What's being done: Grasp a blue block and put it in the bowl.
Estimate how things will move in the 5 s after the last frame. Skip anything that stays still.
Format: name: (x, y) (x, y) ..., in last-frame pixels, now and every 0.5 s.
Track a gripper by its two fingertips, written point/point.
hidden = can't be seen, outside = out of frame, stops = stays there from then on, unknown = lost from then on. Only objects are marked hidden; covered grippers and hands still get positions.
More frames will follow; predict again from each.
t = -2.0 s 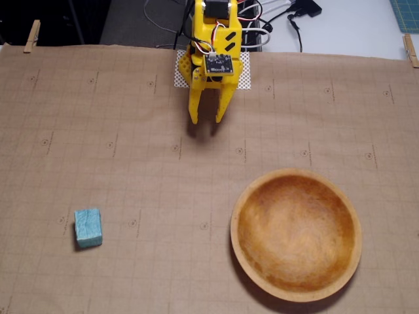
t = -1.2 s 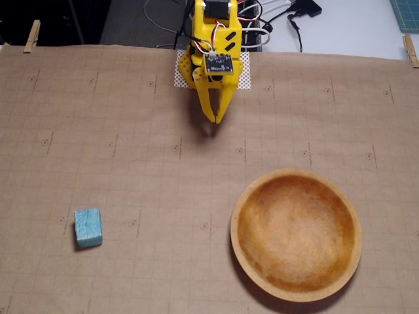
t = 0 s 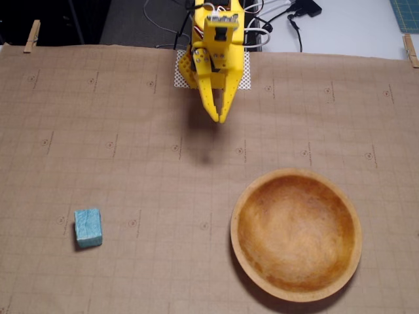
gripper: (220, 124)/(219, 124) (199, 120)/(196, 120) (167, 128)/(132, 116) (172, 148)/(119, 134) (168, 183)/(118, 169) (141, 195)/(96, 176) (129, 213)/(73, 187) (131, 236)/(76, 211) (127, 242)/(71, 219) (105, 256)/(49, 231) (98, 253)/(38, 222)

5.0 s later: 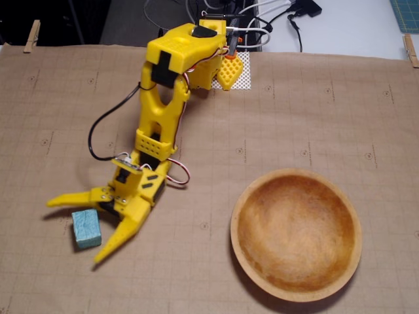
blue block: (87, 229) (84, 227) (84, 227) (88, 232) (94, 237) (133, 254) (178, 257) (179, 228) (245, 229) (284, 220) (321, 215)
gripper: (98, 253)/(38, 222) (86, 246)/(29, 212) (88, 251)/(36, 221) (85, 257)/(61, 243) (93, 261)/(73, 250) (136, 278)/(109, 270) (187, 281)/(157, 277) (191, 255)/(159, 251) (256, 251)/(227, 254) (291, 237)/(266, 243) (328, 224)/(306, 234)

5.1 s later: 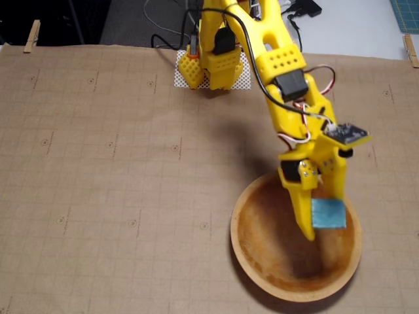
blue block: (329, 214) (323, 243) (315, 240) (307, 237) (294, 240) (287, 245) stops
gripper: (335, 227)/(313, 237) (332, 253)/(310, 263) (313, 247)/(293, 256) (310, 242)/(289, 250) (309, 239)/(265, 257) (309, 232)/(249, 257) (324, 184)/(254, 211) (279, 124)/(199, 139) (243, 100)/(162, 104) (235, 125)/(164, 127) (214, 130)/(211, 130)

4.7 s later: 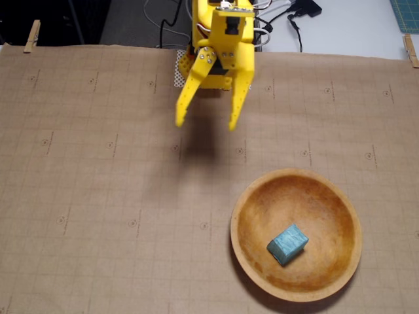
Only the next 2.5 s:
gripper: (227, 132)/(184, 132) (212, 132)/(212, 132) (211, 145)/(211, 145) (211, 147)/(211, 147) (211, 136)/(211, 136) (211, 134)/(211, 134)

